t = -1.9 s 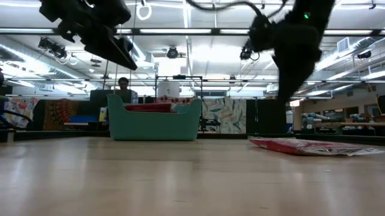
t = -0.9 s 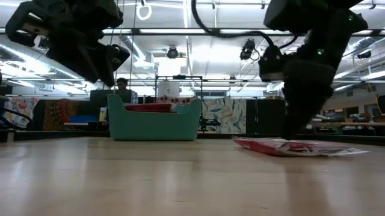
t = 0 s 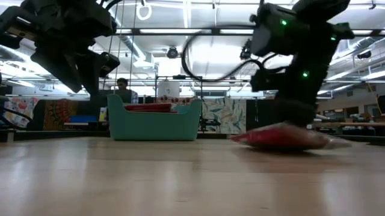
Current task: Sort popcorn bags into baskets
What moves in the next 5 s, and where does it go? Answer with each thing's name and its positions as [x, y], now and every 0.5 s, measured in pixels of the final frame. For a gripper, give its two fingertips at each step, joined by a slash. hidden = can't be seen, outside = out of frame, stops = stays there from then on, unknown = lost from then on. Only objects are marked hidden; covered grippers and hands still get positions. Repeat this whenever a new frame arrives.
red popcorn bag in clear wrapper: [288, 137] [265, 152] [265, 152] [265, 152] [267, 152] [247, 140] [203, 114] [180, 76] [157, 82] [147, 94] [148, 101]
robot's left gripper: [96, 96]/[81, 92] [111, 89]/[93, 88] [153, 106]/[140, 110] [193, 130]/[182, 140] [200, 143]/[190, 153] [187, 131]/[186, 132] [174, 83]/[174, 83] [167, 44]/[167, 44] [144, 58]/[144, 58] [126, 82]/[126, 82] [125, 83]/[128, 85]
robot's right gripper: [281, 149]/[283, 145] [231, 116]/[232, 117] [260, 89]/[260, 92] [278, 80]/[277, 83] [270, 68]/[269, 73] [256, 65]/[255, 70] [248, 74]/[249, 76] [246, 72]/[248, 73] [241, 70]/[244, 72] [238, 66]/[241, 68] [236, 63]/[239, 66]

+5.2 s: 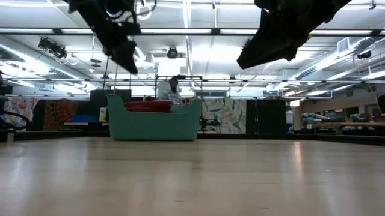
robot's left gripper: [133, 72]/[136, 74] [139, 50]/[139, 47] [124, 33]/[122, 27] [107, 29]/[104, 22] [99, 28]/[96, 23] [103, 42]/[102, 39] [104, 46]/[103, 44] stops
robot's right gripper: [238, 64]/[240, 68] [246, 63]/[247, 66] [265, 65]/[266, 69] [282, 63]/[282, 67] [290, 67]/[291, 71] [294, 58]/[294, 62] [297, 56]/[297, 60] stops

